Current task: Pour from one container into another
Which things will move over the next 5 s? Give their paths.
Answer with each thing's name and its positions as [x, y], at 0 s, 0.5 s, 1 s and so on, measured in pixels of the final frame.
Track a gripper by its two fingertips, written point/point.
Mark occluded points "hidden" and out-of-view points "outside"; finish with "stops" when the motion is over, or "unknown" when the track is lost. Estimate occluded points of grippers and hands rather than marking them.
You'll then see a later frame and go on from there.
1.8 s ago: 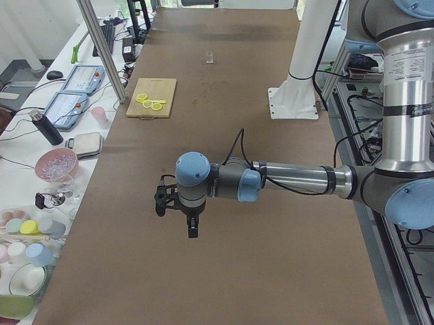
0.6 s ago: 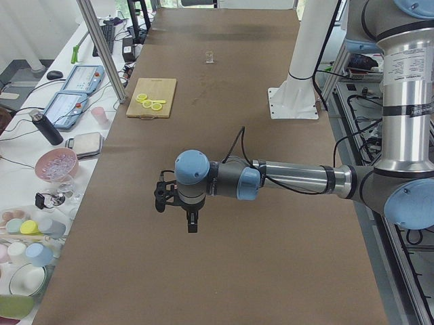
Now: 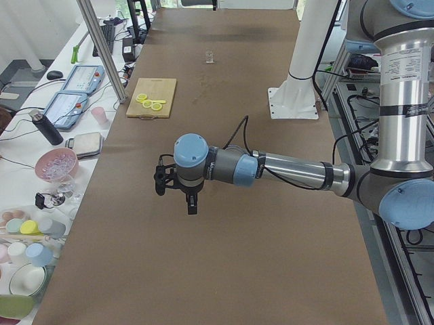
robot's left gripper: [192, 210]/[192, 186] [199, 181]/[197, 160] [202, 168]/[198, 148] [205, 162]/[200, 142] [214, 149]/[208, 131] [229, 144]/[222, 127] [237, 146]/[231, 129] [237, 146]/[232, 131] [227, 155]/[223, 139] [219, 158]/[216, 142] [214, 166]/[212, 151]
robot's right gripper: [216, 12]/[216, 6] [211, 14]/[210, 8] [209, 14]/[206, 10] [207, 18]/[202, 14] [206, 21]/[200, 17] [210, 22]/[201, 19] [214, 23]/[204, 21] [219, 24]/[208, 23] [221, 27]/[210, 26] [220, 32]/[209, 31] [219, 38]/[207, 37]

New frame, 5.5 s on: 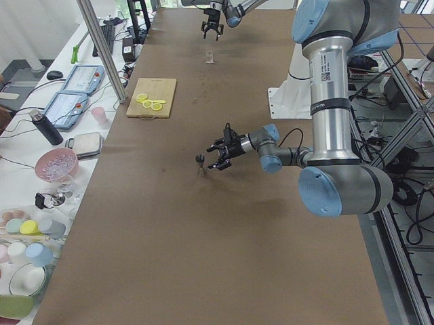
steel jigger: [201, 165] [201, 165] [201, 165] [201, 165] [199, 163] [196, 160] [192, 153] [183, 131] [187, 115] [191, 103] [198, 95]
robot's left gripper: [208, 167]/[207, 152] [204, 171]/[203, 157] [202, 170]/[201, 156] [201, 173]/[200, 160] [201, 174]/[200, 162] [198, 169]/[198, 166] [189, 161]/[190, 158] [182, 133]/[183, 131] [186, 112]/[188, 110] [188, 108]/[191, 106] [194, 100]/[197, 99]
robot's right gripper: [217, 43]/[206, 40] [215, 46]/[204, 43] [214, 48]/[203, 46] [216, 53]/[205, 51] [218, 54]/[206, 52] [219, 55]/[207, 53] [217, 57]/[206, 54] [217, 58]/[206, 56] [217, 59]/[206, 57] stops

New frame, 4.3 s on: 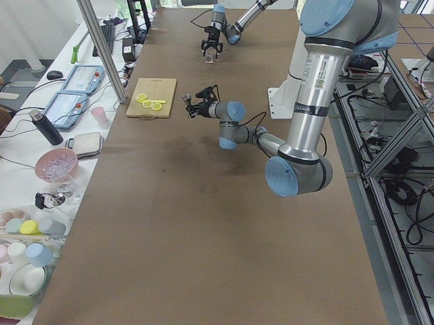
steel jigger: [189, 106] [195, 99] [202, 91] [205, 88] [209, 85] [211, 84] [212, 83] [213, 86] [214, 85] [216, 83] [214, 77]
robot's left gripper: [187, 109]/[190, 107] [192, 104]/[195, 102] [201, 94]/[204, 93] [208, 90]/[211, 88] [210, 88]/[213, 86] [211, 88]/[213, 86] [212, 86]/[215, 85] [212, 88]/[215, 87] [214, 91]/[217, 90] [215, 86]/[218, 85] [213, 76]/[216, 75]

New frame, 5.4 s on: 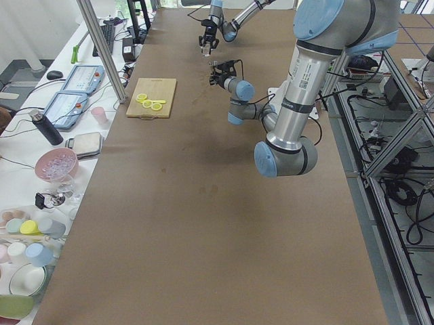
steel jigger: [214, 72] [216, 76] [218, 80] [219, 80] [218, 75] [217, 72] stops
small clear glass cup: [207, 50] [206, 49] [205, 48] [204, 48] [202, 48] [201, 47] [201, 46] [204, 45] [208, 47] [213, 50] [216, 51]
robot's left gripper: [212, 75]/[215, 74] [214, 81]/[217, 80] [219, 84]/[222, 83] [218, 86]/[221, 85] [217, 83]/[220, 82] [216, 74]/[219, 73] stops
robot's right gripper: [210, 56]/[203, 54] [210, 53]/[203, 52] [209, 53]/[202, 51] [208, 54]/[201, 52] [206, 54]/[199, 52] [205, 52]/[198, 51] [205, 52]/[198, 50] [208, 51]/[200, 50] [210, 53]/[203, 52] [215, 57]/[207, 56] [221, 59]/[213, 58]

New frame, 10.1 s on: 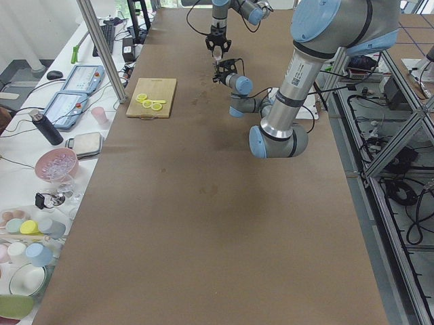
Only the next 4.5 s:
steel jigger: [216, 72] [216, 72] [216, 72] [216, 72] [216, 72] [210, 70] [203, 71] [195, 81] [186, 91] [178, 100]
small clear glass cup: [218, 53] [217, 53] [217, 52] [216, 48] [215, 42] [212, 40] [208, 39] [205, 39] [202, 38] [199, 38]
robot's left gripper: [216, 74]/[219, 73] [216, 74]/[219, 73] [216, 75]/[219, 74] [216, 74]/[219, 74] [215, 75]/[218, 74] [213, 75]/[216, 74] [200, 72]/[203, 71] [188, 77]/[191, 76] [179, 92]/[182, 91] [175, 103]/[178, 102]
robot's right gripper: [222, 59]/[214, 58] [222, 59]/[214, 58] [222, 58]/[214, 57] [221, 54]/[213, 53] [219, 47]/[211, 46] [217, 45]/[209, 44] [212, 45]/[204, 44] [205, 44]/[197, 42] stops

